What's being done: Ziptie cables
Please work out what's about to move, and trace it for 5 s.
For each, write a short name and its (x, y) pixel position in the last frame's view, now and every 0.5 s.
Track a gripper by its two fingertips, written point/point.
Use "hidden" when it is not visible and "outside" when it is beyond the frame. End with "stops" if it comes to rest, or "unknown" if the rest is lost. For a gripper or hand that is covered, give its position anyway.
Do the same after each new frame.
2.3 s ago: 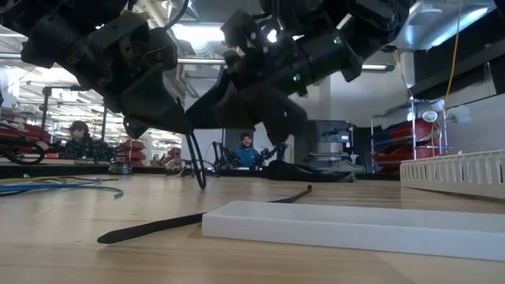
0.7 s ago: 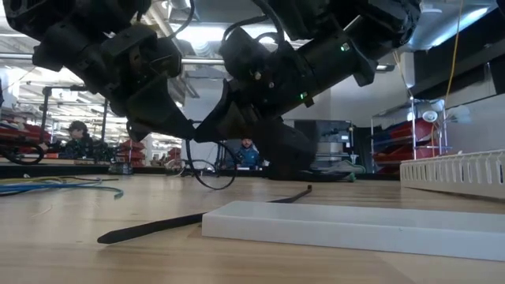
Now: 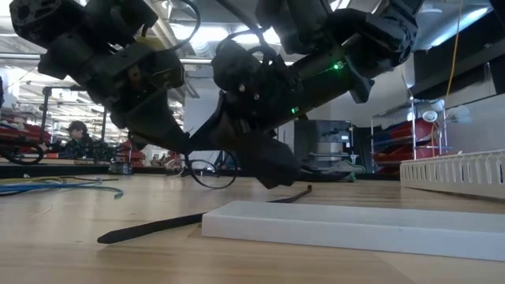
looped black zip tie: (211, 165) (216, 167) (220, 169) (224, 171) (225, 172) (236, 176) (239, 178) (238, 178) (237, 178) (236, 178) (234, 175)
straight black zip tie: (219, 214) (219, 214) (219, 214) (219, 214) (219, 214) (217, 213) (230, 210) stops
robot's left gripper: (194, 149)/(194, 149) (162, 156)/(155, 149) (182, 141)/(174, 142) (190, 151)/(180, 151) (185, 150)/(184, 150) (187, 144)/(187, 144) (187, 122)/(185, 121) (199, 151)/(186, 155) (199, 167)/(188, 170) (192, 166)/(191, 166) (193, 153)/(193, 153)
robot's right gripper: (189, 150)/(189, 150) (190, 155)/(190, 155) (192, 157)/(192, 157) (192, 157)/(192, 157) (192, 158)/(192, 158) (203, 167)/(203, 167) (206, 171)/(206, 171) (201, 169)/(201, 169) (199, 166)/(199, 166) (200, 166)/(200, 166) (209, 175)/(209, 175)

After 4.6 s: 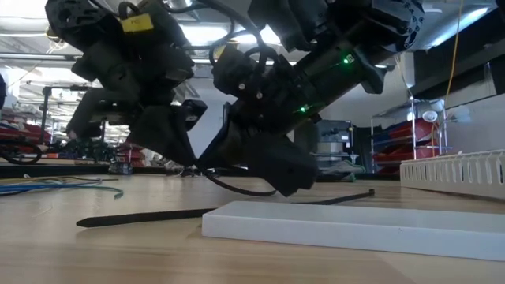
looped black zip tie: (236, 177) (233, 174) (231, 174) (230, 186) stops
bundle of multicolored cables: (36, 186) (36, 186) (36, 186) (35, 186) (33, 186) (32, 186) (37, 175) (52, 150) (68, 125) (79, 116) (88, 117)
robot's left gripper: (193, 164)/(193, 164) (196, 149)/(196, 149) (177, 151)/(170, 154) (32, 144)/(18, 134) outside outside outside outside outside (48, 26)/(48, 26) (53, 25)/(53, 25)
robot's right gripper: (201, 166)/(201, 166) (207, 173)/(207, 173) (212, 167)/(213, 165) (211, 153)/(216, 157) (199, 150)/(202, 150) (194, 140)/(197, 139) (195, 142)/(201, 137) (218, 136)/(225, 130) outside (63, 14)/(95, 24) (67, 50)/(83, 47)

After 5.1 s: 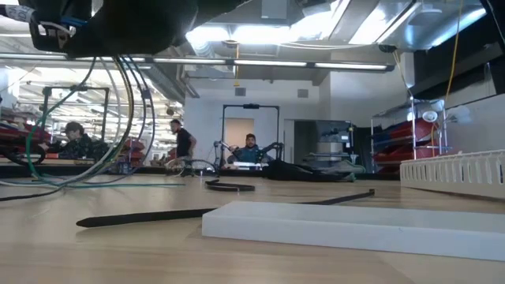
looped black zip tie: (230, 186) (230, 186) (230, 186) (230, 186) (230, 186) (230, 186) (228, 174) (217, 135) (203, 90) (183, 51) (162, 54)
bundle of multicolored cables: (89, 117) (96, 115) (128, 115) (202, 136) (278, 159) (294, 163) (292, 159) (264, 152) (229, 145) (203, 138) (201, 135)
robot's left gripper: (54, 25)/(54, 25) (70, 17)/(68, 11) outside (169, 32)/(160, 21) (226, 143)/(218, 147) (225, 188)/(214, 192) (218, 186)/(218, 186) (219, 71)/(219, 71) (204, 47)/(204, 47) (197, 40)/(197, 40) (195, 40)/(195, 40)
robot's right gripper: (70, 49)/(77, 48) (74, 45)/(74, 45) outside outside (312, 103)/(312, 103) (328, 138)/(328, 138) (312, 130)/(312, 130) (273, 119)/(273, 119) (221, 56)/(221, 56) (193, 57)/(193, 57) (169, 53)/(169, 53)

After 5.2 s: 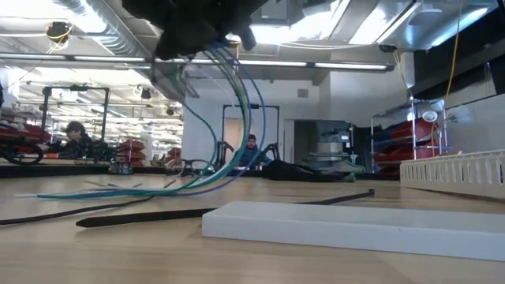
looped black zip tie: (159, 62) (137, 80) (143, 88) (148, 96) (155, 105) (171, 121) (186, 134) (201, 145) (209, 152) stops
bundle of multicolored cables: (198, 134) (193, 134) (193, 134) (193, 134) (194, 135) (199, 140) (204, 148) (210, 159) (214, 166) stops
robot's left gripper: (196, 38)/(193, 37) (202, 25)/(188, 16) (195, 22)/(182, 14) (171, 33)/(156, 24) (173, 37)/(158, 31) (169, 38)/(168, 38) (172, 69)/(172, 69) (199, 90)/(199, 90) (196, 106)/(196, 106) stops
robot's right gripper: (158, 55)/(158, 55) (147, 54)/(147, 54) (158, 57)/(158, 57) (156, 56)/(156, 56) (156, 56)/(156, 56) (168, 65)/(168, 65) (178, 124)/(189, 124) (196, 150)/(208, 145) (198, 156)/(212, 147) (192, 151)/(210, 150) (194, 157)/(211, 157)

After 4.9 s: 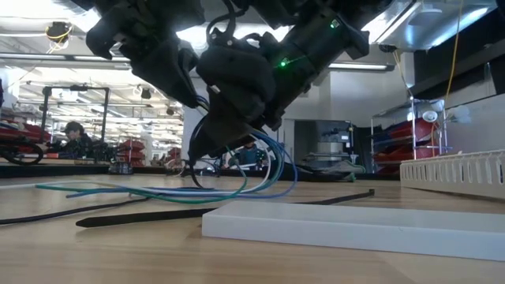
looped black zip tie: (206, 151) (208, 153) (208, 153) (208, 153) (208, 153) (208, 153) (208, 153) (208, 154) (217, 151) (228, 148) (229, 153)
robot's left gripper: (196, 106)/(196, 106) (196, 105)/(196, 105) (196, 105)/(196, 105) (195, 105)/(195, 105) (195, 106)/(195, 106) (195, 106)/(195, 106) (189, 110)/(189, 110) (175, 121)/(170, 121) (172, 112)/(159, 110) (194, 117)/(187, 111) (224, 88)/(219, 79)
robot's right gripper: (193, 156)/(210, 156) (198, 161)/(213, 159) (198, 161)/(213, 159) (198, 161)/(213, 159) (198, 161)/(213, 159) (198, 161)/(213, 159) (198, 162)/(213, 159) (199, 162)/(213, 159) (212, 162)/(218, 146) (206, 168)/(213, 157) (205, 169)/(213, 161)

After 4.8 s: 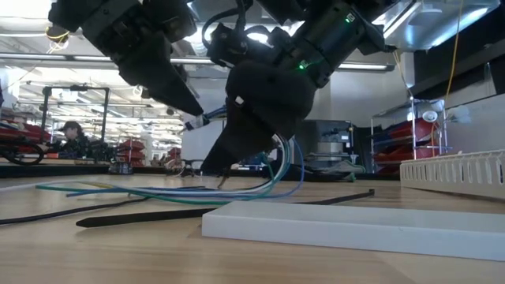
looped black zip tie: (228, 152) (231, 154) (238, 146) (245, 130) (267, 137) (286, 144) (355, 173) (394, 193) (391, 196) stops
straight black zip tie: (234, 210) (234, 210) (234, 210) (234, 210) (234, 210) (234, 210) (306, 211) (357, 213) stops
bundle of multicolored cables: (223, 166) (226, 170) (231, 166) (235, 159) (250, 163) (262, 167) (281, 184) (295, 196) stops
robot's left gripper: (200, 113)/(194, 106) (242, 114)/(239, 109) (220, 142)/(215, 141) (219, 142)/(213, 141) (214, 146)/(210, 146) (214, 145)/(212, 145) (216, 145)/(210, 145) (208, 152)/(202, 153) (217, 144)/(211, 144) (232, 133)/(228, 134) (230, 135)/(226, 136)
robot's right gripper: (205, 170)/(213, 161) (211, 178)/(219, 169) (227, 184)/(234, 174) (245, 158)/(249, 150) (263, 157)/(264, 148) (258, 166)/(261, 157) (255, 131)/(259, 125) (284, 131)/(287, 122) (357, 130)/(357, 136) (400, 183)/(395, 180) (378, 194)/(376, 186)

